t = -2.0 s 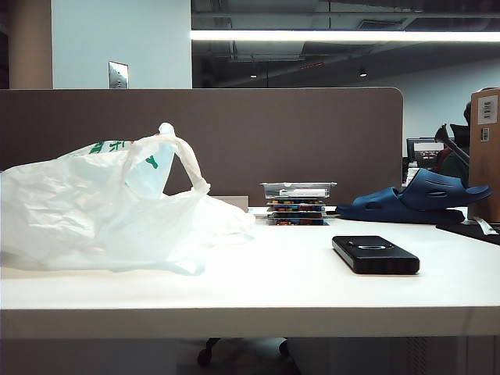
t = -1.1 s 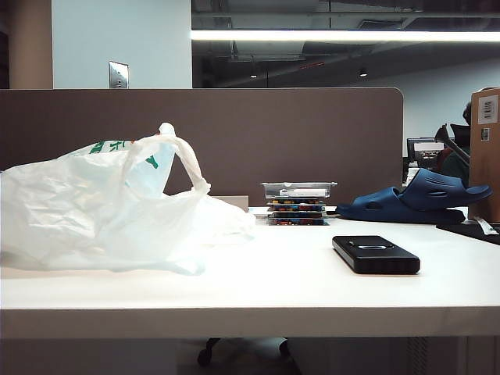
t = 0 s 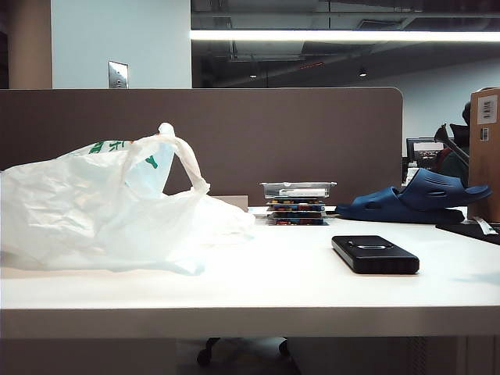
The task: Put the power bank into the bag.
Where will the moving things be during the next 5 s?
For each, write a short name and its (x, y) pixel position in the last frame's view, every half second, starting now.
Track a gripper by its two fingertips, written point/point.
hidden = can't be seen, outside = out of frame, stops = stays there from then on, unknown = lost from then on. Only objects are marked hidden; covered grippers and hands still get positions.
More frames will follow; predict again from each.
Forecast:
black power bank: (375, 255) (375, 255) (375, 255) (375, 255) (375, 255) (375, 255) (375, 255) (376, 255) (377, 250) (380, 238) (377, 228)
robot's right gripper: outside (357, 61)/(395, 76) (336, 166)/(399, 174) (333, 209)/(396, 211) (332, 234)/(395, 236) (334, 256)/(399, 258) (332, 256)/(398, 261) (339, 258)/(401, 261) (345, 258)/(396, 260) (350, 252)/(401, 253) (341, 227)/(390, 230)

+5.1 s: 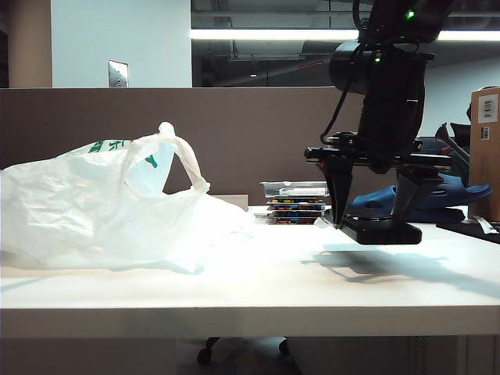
black power bank: (377, 227) (366, 223) (357, 223) (355, 223) (347, 222) (322, 214) (288, 202) (263, 185) (277, 184) (271, 177) (254, 197)
white plastic bag: (122, 208) (122, 208) (121, 209) (116, 208) (107, 210) (130, 205) (177, 197) (225, 190) (224, 190) (200, 190) (189, 196)
robot's left gripper: outside (131, 32)/(166, 30) (154, 122)/(188, 138) (149, 123)/(186, 140) (146, 149)/(166, 159) (193, 141)/(195, 142) (218, 114)/(220, 113) (238, 91)/(239, 89) (240, 87)/(241, 86) (243, 74)/(243, 72) (236, 84)/(237, 83)
robot's right gripper: (340, 227)/(389, 230) (330, 222)/(377, 227) (321, 220)/(367, 227) (320, 219)/(367, 227) (319, 219)/(365, 227) (288, 207)/(331, 227) (247, 191)/(288, 221) (226, 166)/(261, 196) (256, 172)/(291, 195) (250, 159)/(283, 182) (224, 174)/(257, 200)

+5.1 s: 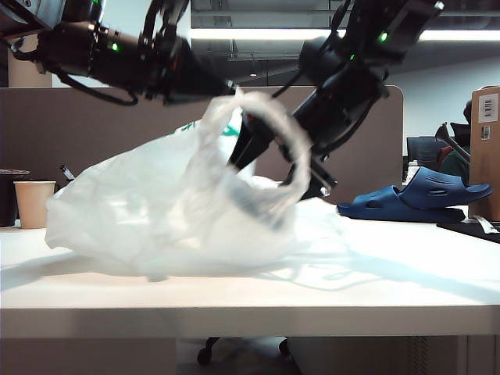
black power bank: (252, 199) (224, 219) (212, 226) (205, 238) (203, 248) stops
white plastic bag: (187, 197) (171, 204) (162, 204) (158, 205) (159, 205) stops
robot's left gripper: (233, 93)/(235, 92) (228, 115)/(230, 114) (228, 116)/(230, 115) (226, 121)/(228, 120) (225, 123)/(226, 121) (214, 131)/(216, 130) (220, 116)/(236, 102) (187, 61)/(212, 51) (118, 15)/(142, 18) outside outside
robot's right gripper: (223, 180)/(255, 206) (198, 206)/(230, 232) (182, 211)/(215, 236) (178, 214)/(217, 243) (184, 216)/(230, 249) (249, 159)/(291, 190) (318, 144)/(326, 150) (335, 141)/(336, 142) (397, 77)/(398, 78) (450, 26)/(451, 27) outside

